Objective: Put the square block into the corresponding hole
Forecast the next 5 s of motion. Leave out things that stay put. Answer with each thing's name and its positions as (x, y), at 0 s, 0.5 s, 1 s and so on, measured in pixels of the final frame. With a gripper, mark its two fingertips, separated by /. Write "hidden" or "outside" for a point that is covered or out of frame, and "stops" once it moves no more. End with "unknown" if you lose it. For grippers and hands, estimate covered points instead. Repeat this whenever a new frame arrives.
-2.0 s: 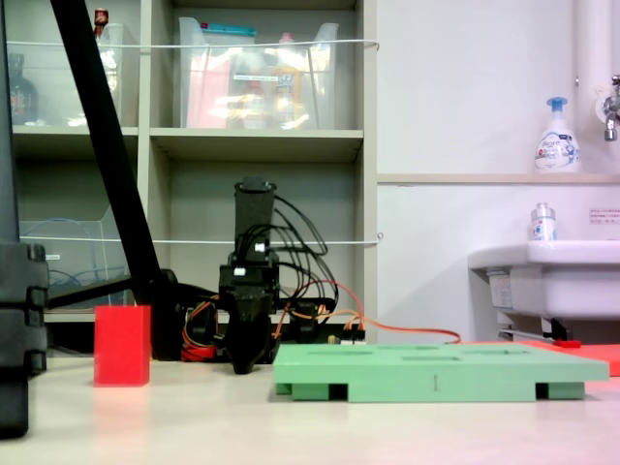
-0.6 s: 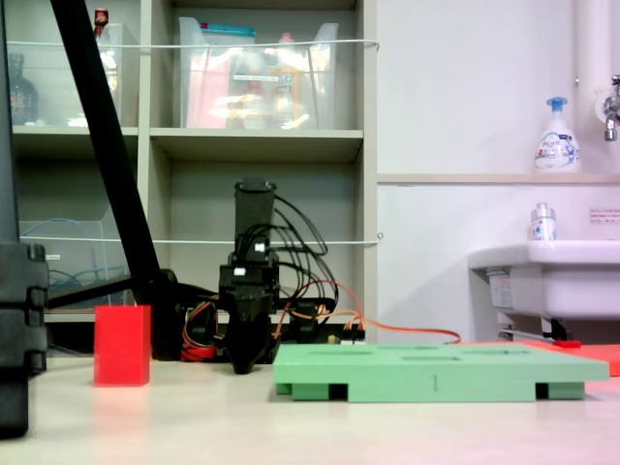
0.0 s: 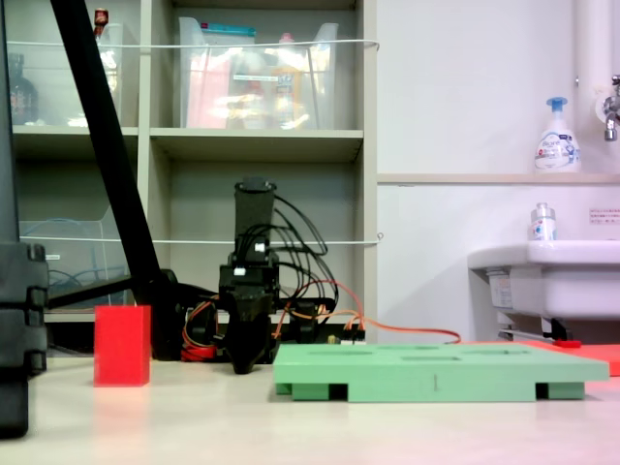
red square block: (122, 346) (122, 346) (122, 346) (122, 346) (122, 346) (122, 346) (132, 345) (175, 302) (225, 248) (278, 212) (343, 247)
black robot gripper: (239, 372)/(246, 372) (239, 372)/(246, 372) (193, 293)/(228, 307) (146, 214)/(211, 243) (101, 243)/(190, 282) (77, 292)/(172, 329) (90, 339)/(168, 352) (138, 303)/(208, 309) (192, 246)/(259, 251) (248, 208)/(312, 211) (311, 248)/(375, 244)

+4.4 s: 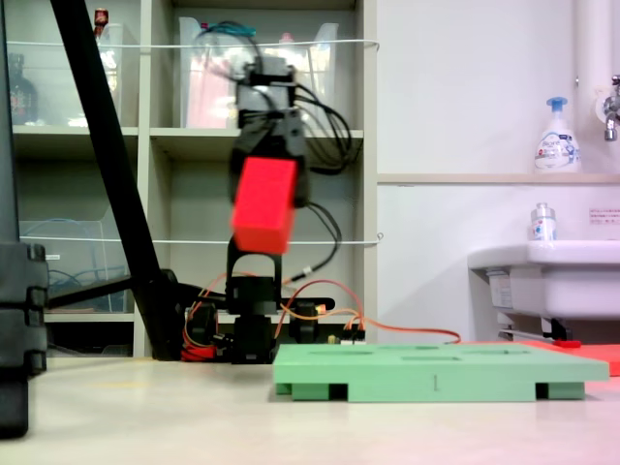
red square block: (264, 205) (330, 240) (395, 275) (428, 303) (427, 306) (426, 314) (432, 329) (430, 342) (428, 349) stops
black robot gripper: (235, 201)/(299, 204) (298, 240)/(363, 238) (361, 280)/(426, 271) (393, 311)/(458, 299) (392, 312)/(457, 301) (391, 321)/(458, 311) (391, 343)/(465, 332) (358, 300)/(463, 299) (383, 166)/(432, 167) (282, 125)/(305, 165) (195, 165)/(225, 226)

